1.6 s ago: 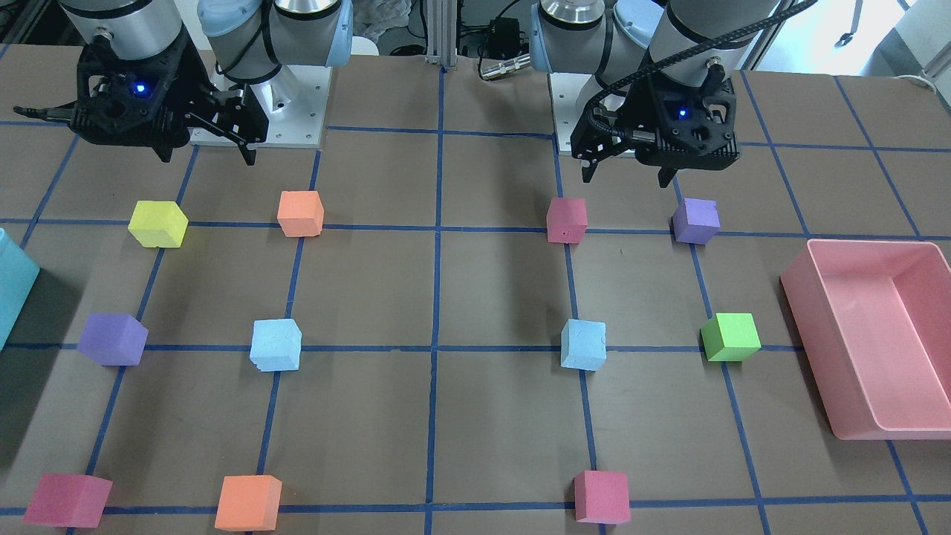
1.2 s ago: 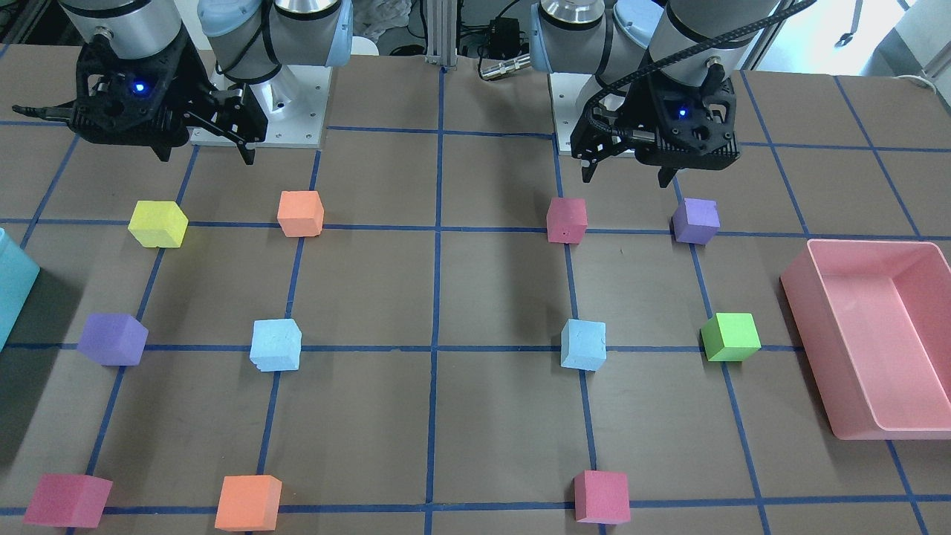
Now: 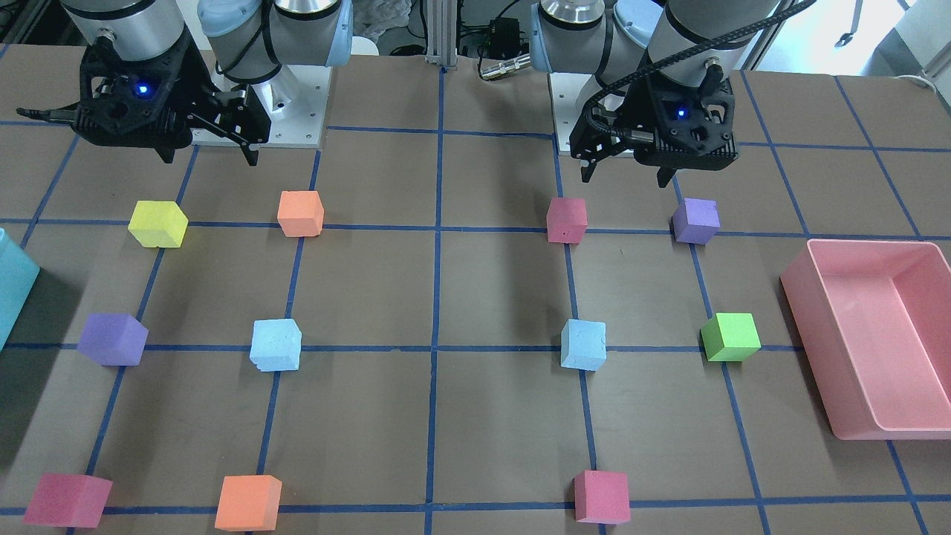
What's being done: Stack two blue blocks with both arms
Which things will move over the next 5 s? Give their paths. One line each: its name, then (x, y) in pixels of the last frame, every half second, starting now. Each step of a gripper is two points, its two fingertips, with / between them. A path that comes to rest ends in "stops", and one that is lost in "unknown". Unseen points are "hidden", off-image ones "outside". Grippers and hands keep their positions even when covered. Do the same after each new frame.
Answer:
robot's right gripper: (253, 161)/(176, 158) (254, 162)/(177, 160) (250, 170)/(174, 168) (260, 268)/(188, 266) (279, 336)/(214, 339) (298, 349)/(240, 352) (303, 344)/(247, 347) (292, 347)/(260, 349) (322, 327)/(289, 326) (412, 275)/(384, 273) (438, 235)/(413, 233)

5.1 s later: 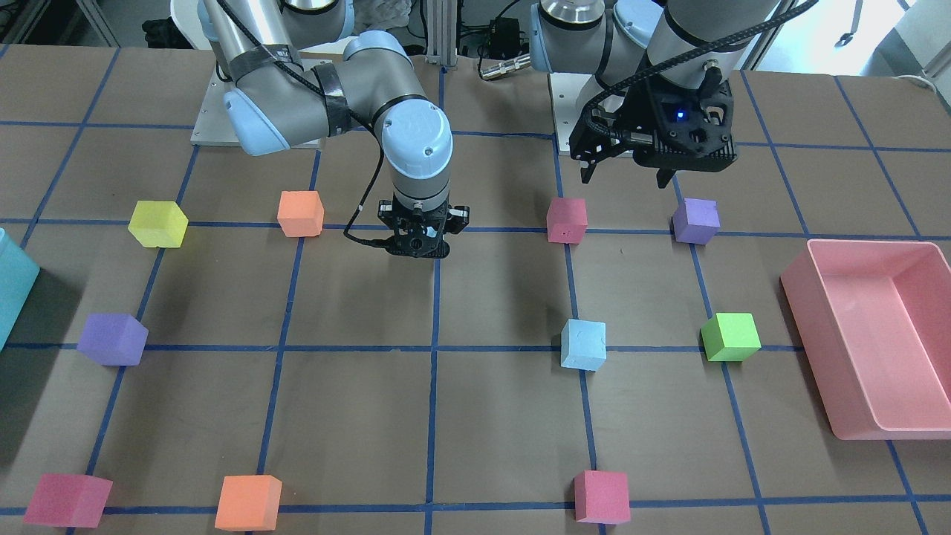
light blue block: (582, 345) (582, 345) (582, 345) (582, 345) (582, 345) (582, 345) (583, 345) (583, 346) (584, 347) (551, 315) (498, 264)
robot's left gripper: (654, 180)/(585, 177) (654, 181)/(585, 177) (654, 180)/(585, 177) (654, 181)/(584, 177) (652, 195)/(585, 191) (649, 254)/(589, 253) (630, 312)/(576, 312) (614, 337)/(563, 337) (601, 342)/(564, 342) (580, 330)/(548, 330) (514, 264)/(480, 262)
robot's right gripper: (439, 234)/(414, 232) (446, 235)/(421, 233) (447, 243)/(422, 242) (453, 244)/(425, 243) (463, 246)/(414, 245) (429, 254)/(374, 251) (324, 253)/(257, 251) (249, 216)/(175, 211) (238, 187)/(161, 181) stops

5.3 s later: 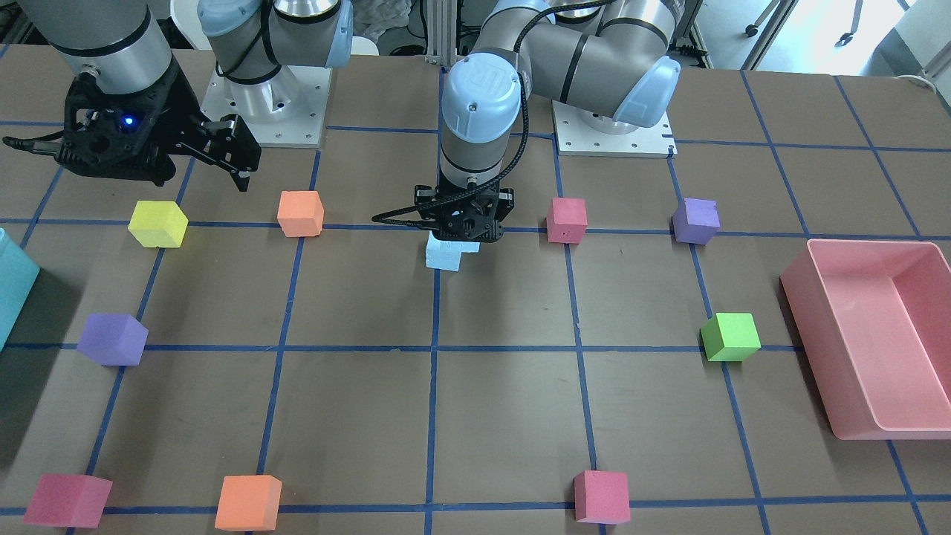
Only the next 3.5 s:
robot's left gripper: (477, 228)/(445, 227) (471, 221)/(441, 220) (464, 228)/(435, 225) (465, 230)/(430, 226) (473, 228)/(420, 221) (539, 187)/(472, 181) (641, 172)/(569, 170) (671, 191)/(595, 192)

